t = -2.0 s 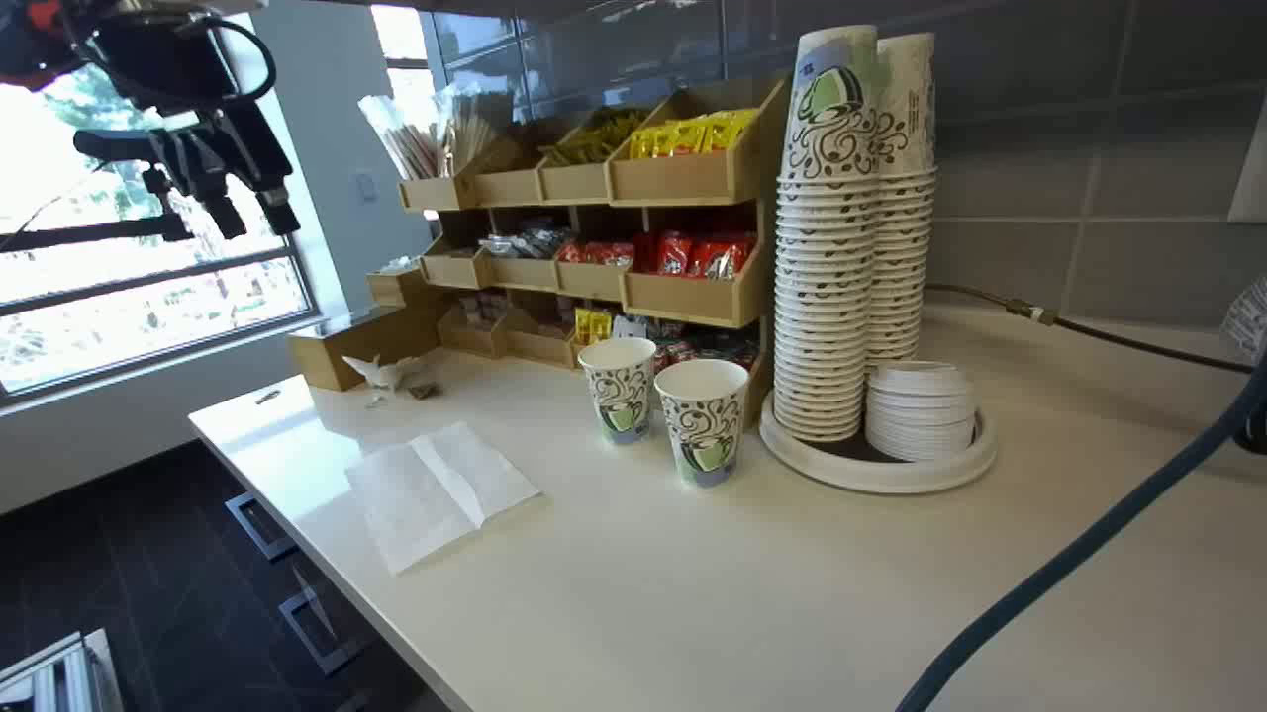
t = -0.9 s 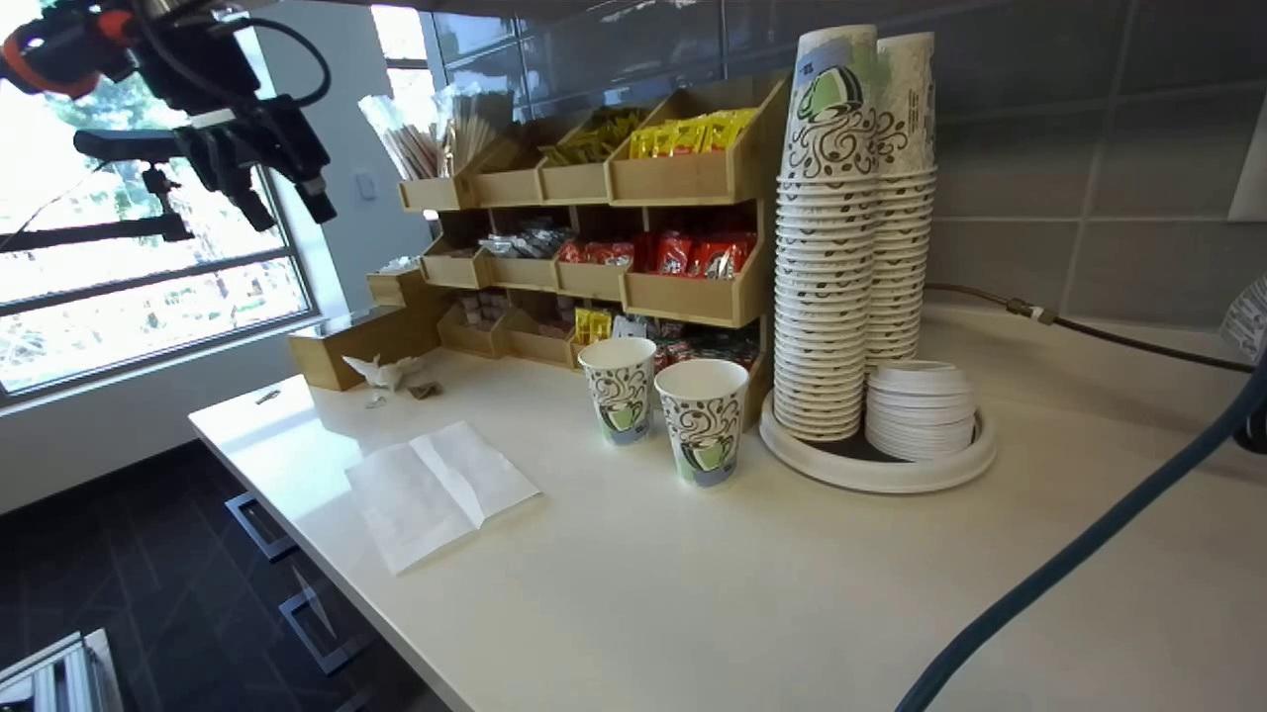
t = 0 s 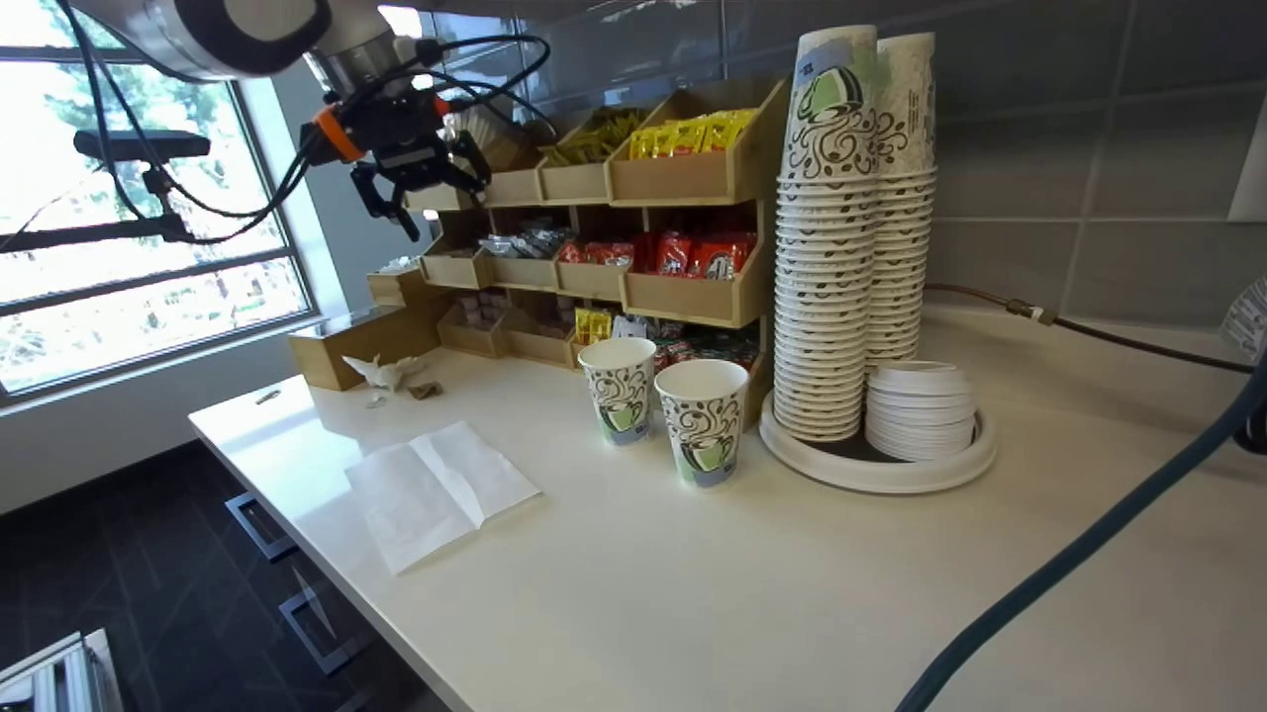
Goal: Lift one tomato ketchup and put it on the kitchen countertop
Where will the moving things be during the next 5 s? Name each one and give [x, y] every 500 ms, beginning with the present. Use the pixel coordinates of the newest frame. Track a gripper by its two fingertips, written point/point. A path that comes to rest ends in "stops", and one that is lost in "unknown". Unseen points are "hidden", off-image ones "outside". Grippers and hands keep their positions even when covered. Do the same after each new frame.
gripper: [484, 220]/[421, 239] [495, 225]/[433, 242] [528, 232]/[470, 241] [555, 238]/[499, 244] [567, 240]/[517, 247] [578, 242]/[530, 250] [579, 245]/[542, 251] [568, 248]/[561, 249] [571, 248]/[559, 250] [584, 250]/[544, 261] [591, 244]/[541, 259]

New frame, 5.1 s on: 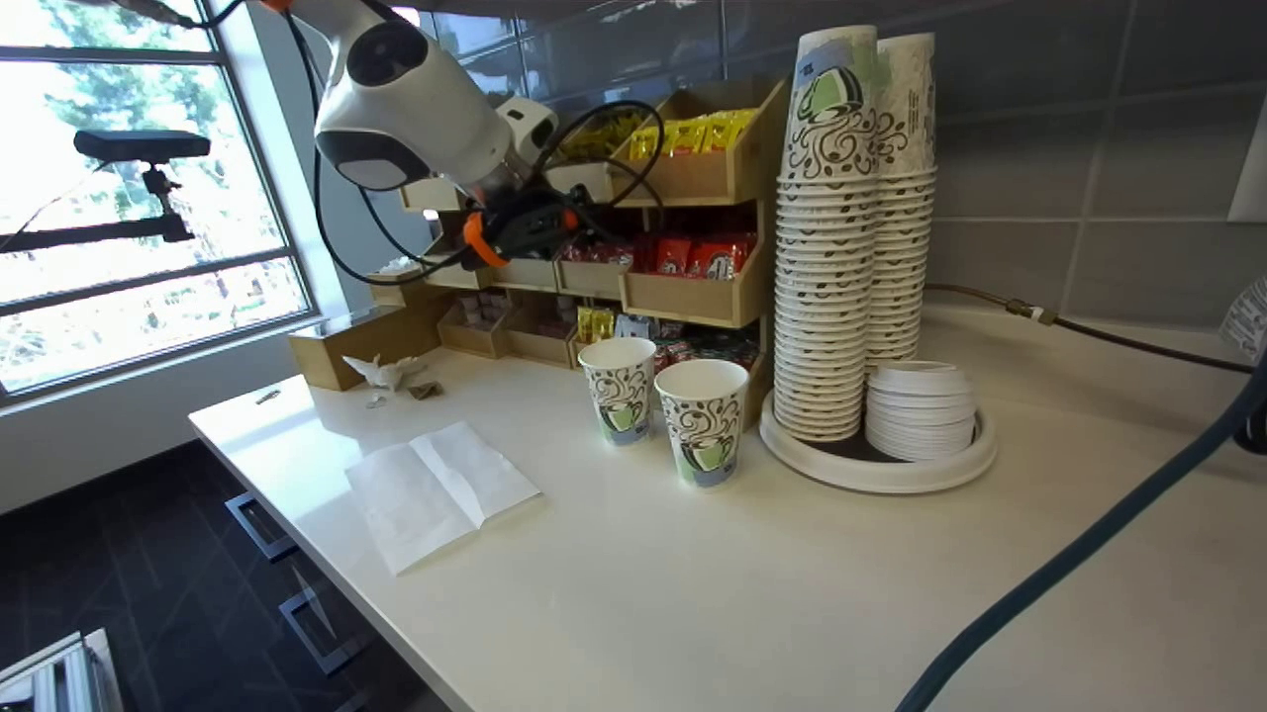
red ketchup packet: [576, 257] [576, 257] [576, 257] [576, 257] [579, 257] [582, 257] [582, 257] [578, 254] [568, 248] [553, 248] [541, 275]
gripper: [591, 244]/[548, 258] [585, 241]/[571, 247] [579, 240]/[578, 240] [586, 239]/[570, 246] [597, 240]/[565, 253] [591, 244]/[588, 245] [586, 246]/[586, 247] [576, 246]/[575, 246] [562, 230]/[562, 231] [546, 222]/[546, 223] [533, 261]/[532, 261]

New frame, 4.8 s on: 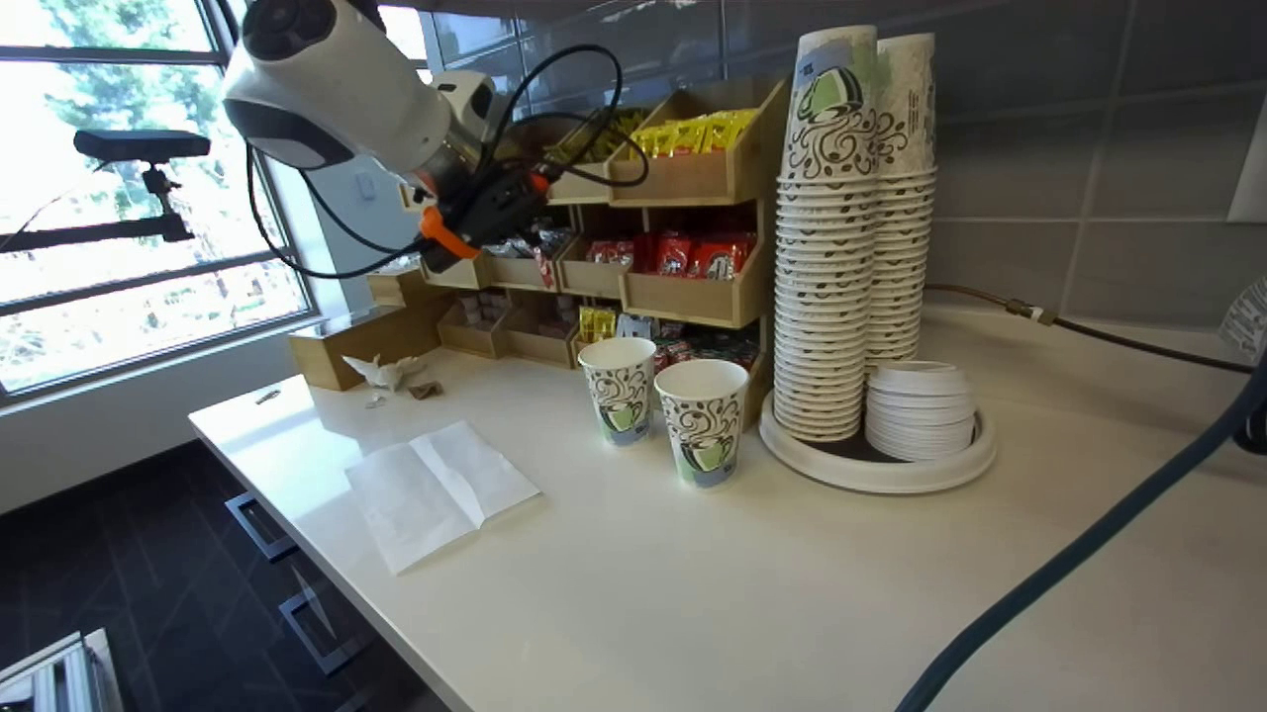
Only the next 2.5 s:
red ketchup packet: [546, 259] [533, 300] [519, 325] [504, 347] [499, 362] [512, 414]
gripper: [536, 243]/[536, 244] [533, 284]/[533, 284] [522, 313]/[521, 313] [509, 331]/[508, 331] [505, 345]/[500, 345] [522, 343]/[485, 344]

